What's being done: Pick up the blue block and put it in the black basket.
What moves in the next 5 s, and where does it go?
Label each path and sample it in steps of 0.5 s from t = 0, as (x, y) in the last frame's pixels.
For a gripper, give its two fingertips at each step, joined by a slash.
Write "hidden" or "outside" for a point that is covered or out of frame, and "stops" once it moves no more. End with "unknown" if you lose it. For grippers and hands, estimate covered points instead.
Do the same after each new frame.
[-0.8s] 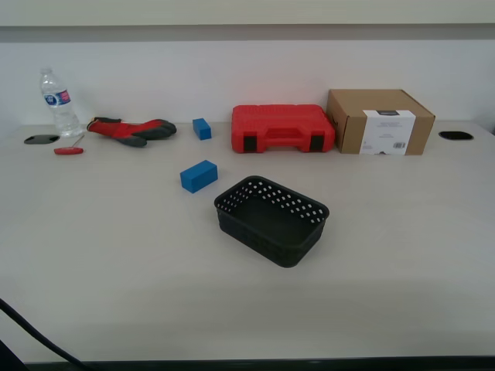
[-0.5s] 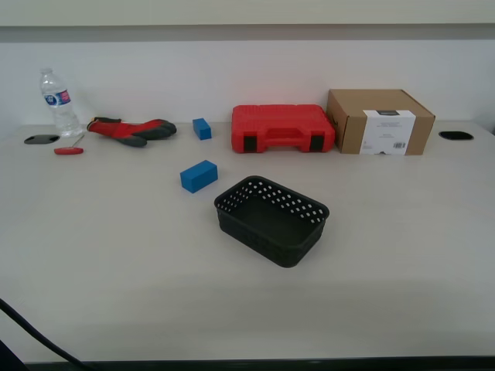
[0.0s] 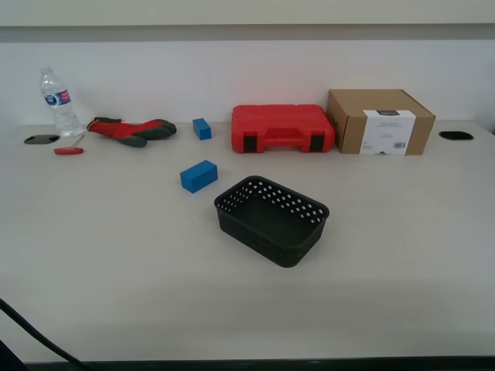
blue block: (199, 176) (199, 176) (199, 176) (199, 176) (199, 176) (204, 160) (250, 160) (272, 191) (268, 215) stops
robot's left gripper: outside outside (108, 13)/(108, 13) (184, 145)/(184, 145) (192, 160)/(206, 166) (191, 187)/(201, 191) (252, 115)/(264, 118) (262, 187)/(272, 196) (253, 194)/(268, 204) (269, 178)/(269, 178) (270, 177)/(270, 177)

